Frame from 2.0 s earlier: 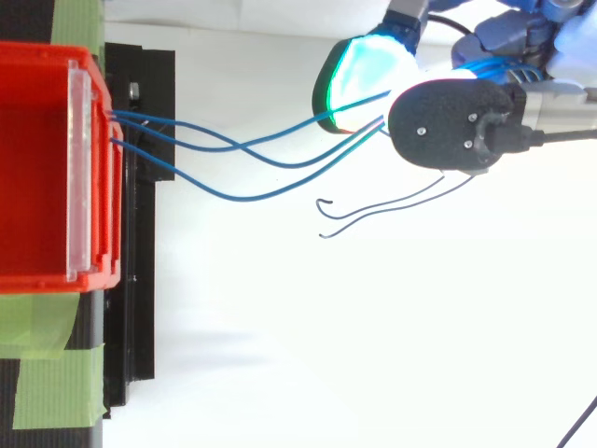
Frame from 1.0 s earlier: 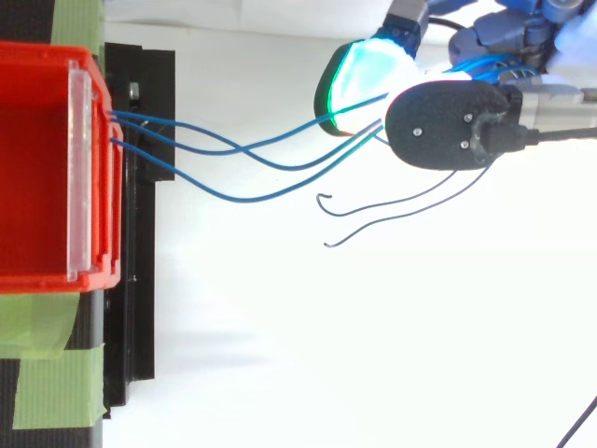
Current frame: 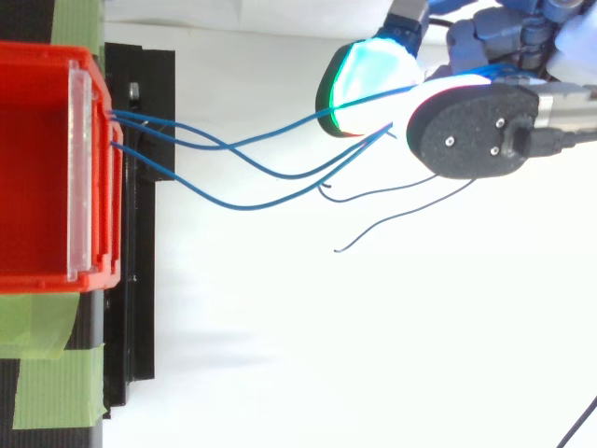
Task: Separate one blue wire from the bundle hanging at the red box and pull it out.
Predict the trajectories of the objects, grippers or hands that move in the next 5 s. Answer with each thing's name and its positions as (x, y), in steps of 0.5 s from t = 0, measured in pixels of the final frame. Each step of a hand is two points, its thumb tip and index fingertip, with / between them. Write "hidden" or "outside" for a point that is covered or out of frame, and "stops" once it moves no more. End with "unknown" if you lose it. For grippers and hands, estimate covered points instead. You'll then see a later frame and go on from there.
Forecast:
blue wire: (356, 102) (356, 99) (356, 98) (356, 93) (356, 93) (358, 90) (358, 89) (358, 94) (353, 141) (343, 158) (339, 160)
blue wire: (353, 146) (351, 144) (351, 144) (351, 144) (352, 144) (358, 138) (359, 142) (359, 148) (349, 181) (328, 199) (276, 205)
blue wire: (351, 162) (350, 158) (351, 158) (353, 158) (355, 158) (358, 155) (360, 159) (360, 165) (343, 203) (317, 227) (266, 241)
robot hand: (415, 129)/(362, 113) (416, 121)/(363, 113) (405, 114)/(365, 115) (410, 98)/(366, 116) (408, 94)/(370, 117) (410, 95)/(369, 109) (410, 96)/(368, 107) (406, 106)/(367, 112) (394, 161)/(360, 152) (391, 179)/(357, 165) (390, 180)/(359, 167)

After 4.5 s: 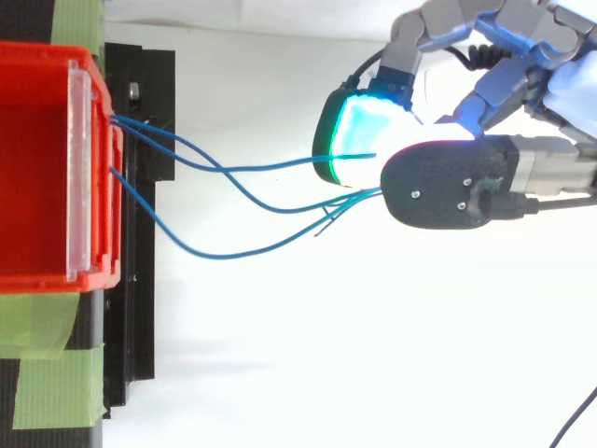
blue wire: (343, 158) (339, 160) (335, 162) (329, 180) (326, 200) (328, 215) (334, 225) (339, 231) (340, 231) (336, 243) (326, 251)
blue wire: (328, 199) (276, 205) (223, 212) (208, 212) stops
blue wire: (317, 227) (266, 241) (215, 256) (182, 245) (184, 245) (181, 255) (180, 263) (183, 230) (183, 233) stops
robot hand: (391, 179)/(357, 165) (390, 180)/(359, 167) (388, 181)/(361, 169) (387, 200)/(364, 186) (393, 221)/(372, 208) (404, 239)/(384, 229) (412, 250)/(393, 243) (424, 256)/(405, 250) (427, 254)/(409, 249) (420, 269)/(399, 260) (417, 277)/(391, 269)

